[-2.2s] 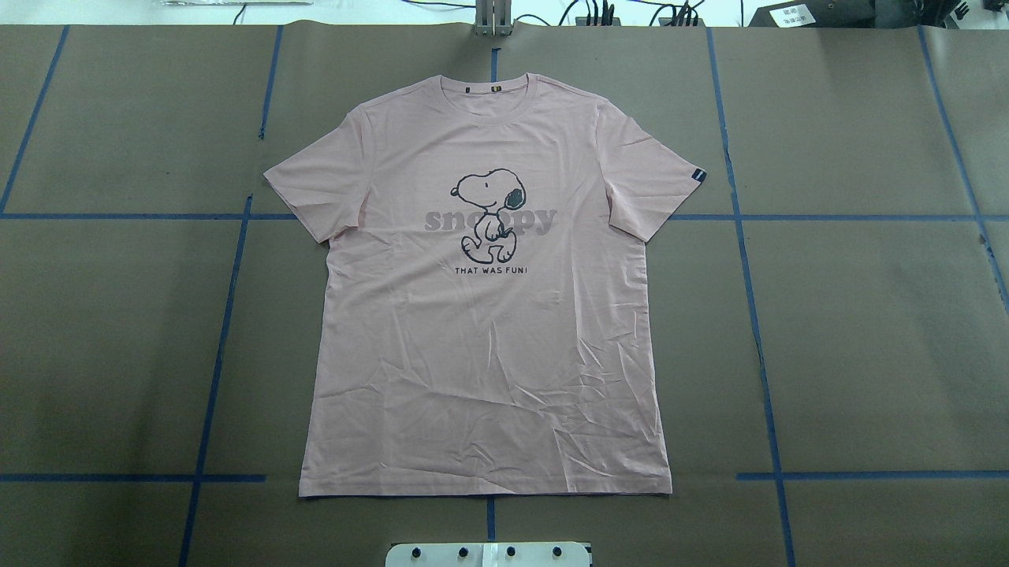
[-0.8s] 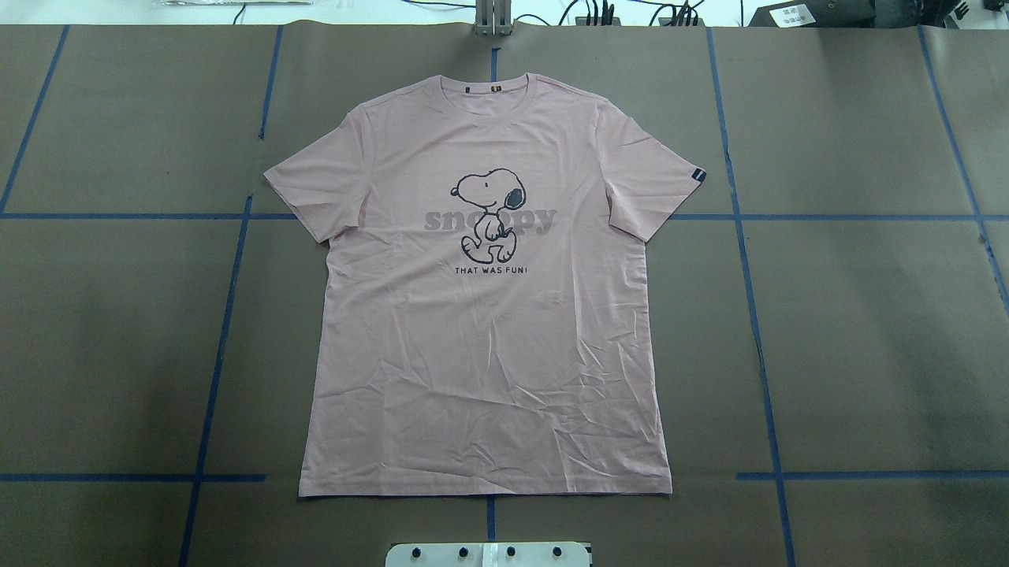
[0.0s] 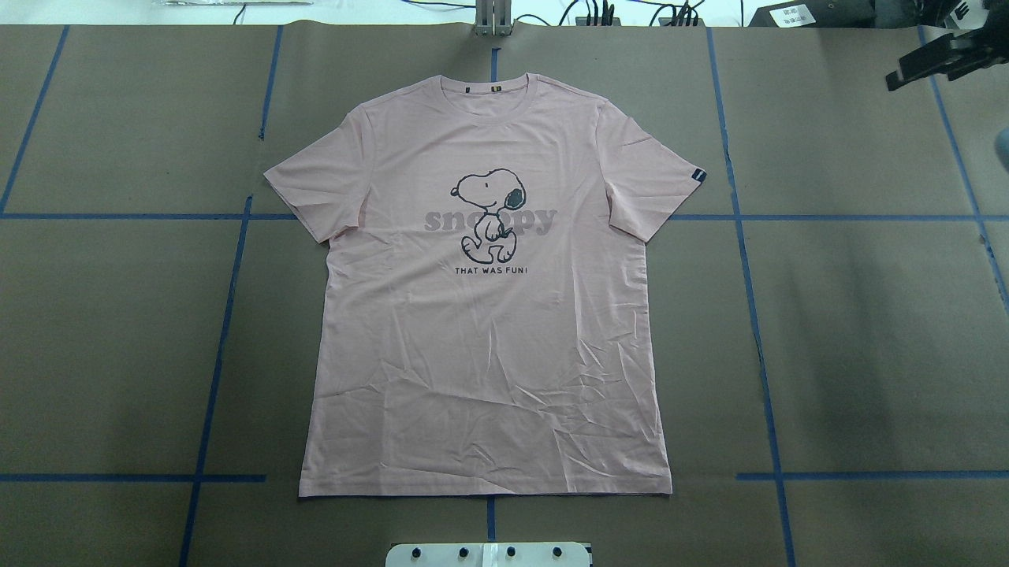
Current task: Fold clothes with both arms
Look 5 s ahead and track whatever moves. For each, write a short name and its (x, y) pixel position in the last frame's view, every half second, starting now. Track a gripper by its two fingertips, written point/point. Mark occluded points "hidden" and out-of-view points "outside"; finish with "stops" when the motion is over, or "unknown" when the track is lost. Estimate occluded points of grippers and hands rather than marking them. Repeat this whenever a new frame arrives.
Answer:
robot's right gripper: (888, 85)/(943, 75) (728, 103)/(780, 104) (683, 149)/(723, 148) (683, 168)/(715, 167) (683, 173)/(710, 172) (686, 176)/(712, 175) (691, 175)/(699, 175) (672, 157)/(673, 157) (611, 147)/(612, 147) (587, 160)/(589, 160) (560, 140)/(602, 142)

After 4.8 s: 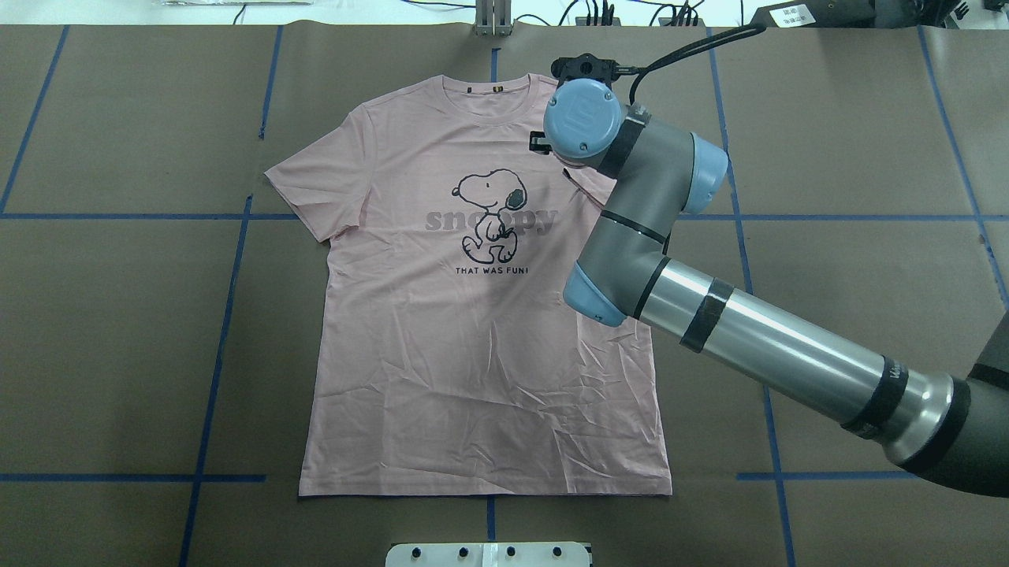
robot's left gripper: outside (20, 68)/(70, 92) (146, 113)/(186, 118) (232, 156)/(265, 156) (246, 160)/(276, 159) (256, 168)/(284, 168) (263, 176)/(287, 176) (266, 177)/(286, 177) (266, 177)/(285, 177) (276, 176)/(277, 176) (293, 161)/(293, 161)
robot's right gripper: (565, 152)/(592, 153) (581, 107)/(638, 106) (700, 78)/(755, 72) (724, 80)/(778, 73) stops

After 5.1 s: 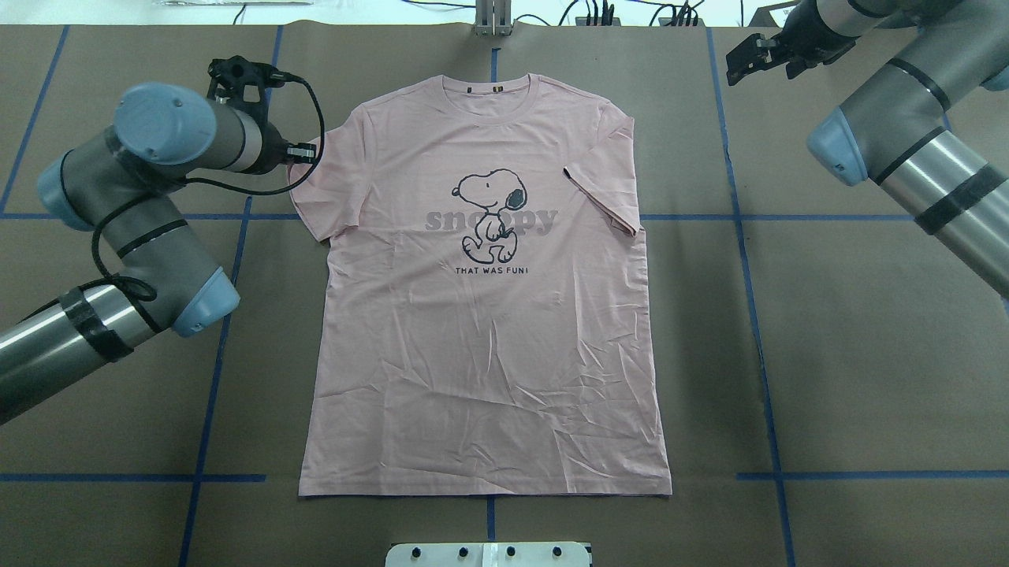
robot's left gripper: (298, 157)/(299, 157) (344, 145)/(344, 145) (381, 142)/(382, 142) (383, 160)/(409, 161) (380, 184)/(441, 187) (361, 262)/(422, 265) (330, 364)/(389, 363) (304, 442)/(344, 438) (292, 467)/(328, 463) (299, 476)/(324, 474) (302, 479)/(323, 477)
robot's right gripper: (730, 81)/(783, 75) (729, 82)/(783, 75) (729, 82)/(783, 76) (730, 81)/(784, 75) (690, 110)/(746, 114) (630, 270)/(691, 283) (615, 395)/(678, 408) (618, 430)/(680, 444) stops

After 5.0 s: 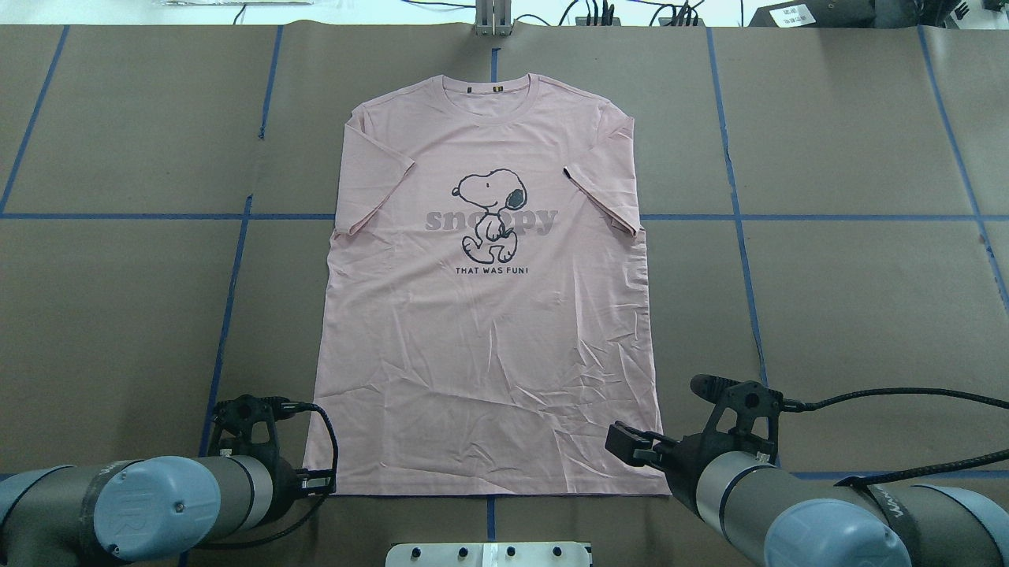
pink Snoopy T-shirt: (487, 293) (487, 293) (488, 293) (488, 293) (489, 293) (489, 293) (489, 293) (489, 293) (489, 293) (493, 314) (499, 343)
robot's left gripper: (302, 479)/(323, 477) (305, 480)/(322, 479) (313, 481)/(315, 480) (318, 481)/(319, 481) (325, 482)/(327, 482) (327, 482)/(329, 482) (327, 483)/(329, 482) (328, 483)/(329, 482) (328, 483)/(330, 482) (331, 483)/(333, 483) (331, 497)/(333, 497)
robot's right gripper: (617, 429)/(679, 442) (617, 428)/(679, 442) (617, 430)/(678, 443) (624, 451)/(677, 464) (634, 461)/(685, 472) (639, 465)/(683, 474) (643, 468)/(675, 477) (646, 471)/(675, 479) (651, 471)/(667, 476) (657, 469)/(657, 469) (678, 472)/(679, 472)

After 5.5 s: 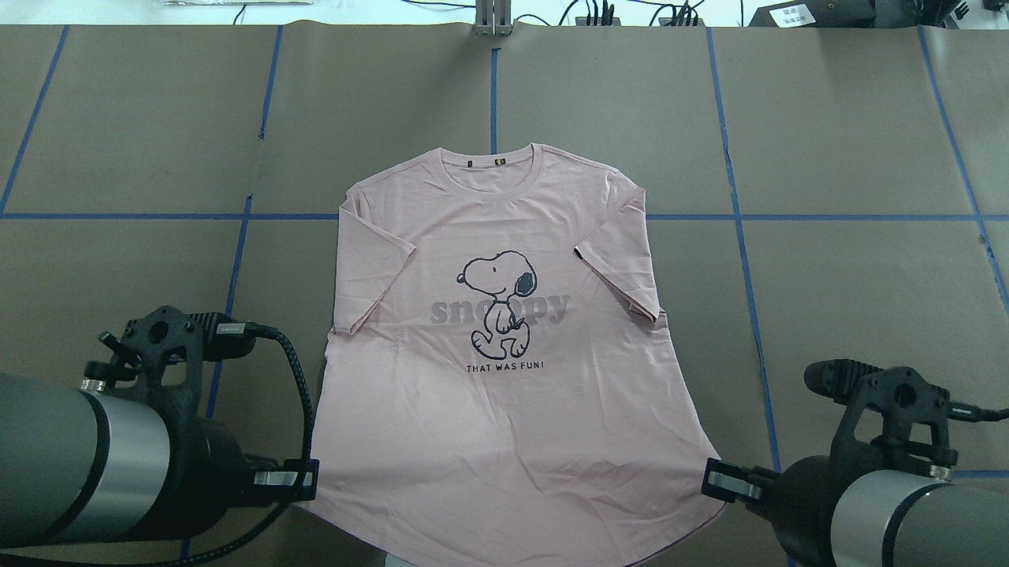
pink Snoopy T-shirt: (504, 372) (501, 338) (497, 305) (494, 272) (492, 255) (492, 246) stops
robot's left gripper: (307, 486)/(309, 486) (310, 390)/(312, 390) (310, 286)/(312, 286) (315, 217)/(317, 217) (318, 160)/(320, 161) (288, 134)/(324, 142) (275, 138)/(331, 150) (265, 230)/(321, 239) (308, 330)/(354, 331) (319, 344)/(361, 345) (322, 341)/(363, 340)
robot's right gripper: (723, 477)/(724, 477) (697, 382)/(699, 382) (663, 262)/(664, 262) (657, 203)/(658, 204) (641, 149)/(641, 149) (629, 124)/(664, 127) (613, 126)/(667, 129) (635, 137)/(692, 139) stops

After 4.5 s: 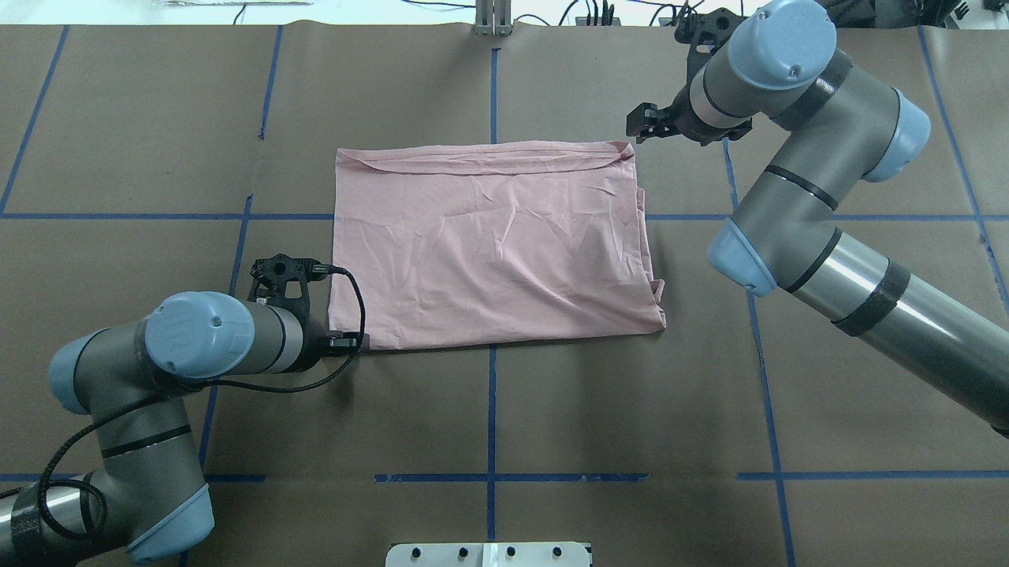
pink Snoopy T-shirt: (492, 246) (492, 246) (492, 246) (489, 244) (484, 242) (480, 240) (451, 227) (416, 211) (380, 195) (371, 191) (371, 191)
robot's left gripper: (319, 344)/(362, 345) (322, 340)/(362, 339) (325, 339)/(362, 336) (334, 341)/(358, 338) (346, 338)/(347, 338) (313, 303)/(313, 303) (244, 209)/(245, 209) (232, 108)/(233, 108) (232, 74)/(241, 76) (209, 67)/(260, 82) (210, 64)/(262, 79)
robot's right gripper: (640, 138)/(698, 140) (640, 138)/(699, 140) (640, 138)/(699, 140) (641, 138)/(699, 141) (641, 139)/(700, 141) (641, 139)/(700, 141) (639, 139)/(698, 142) (633, 140)/(692, 142) (622, 142)/(680, 145) (543, 158)/(600, 169) (470, 202)/(523, 220)

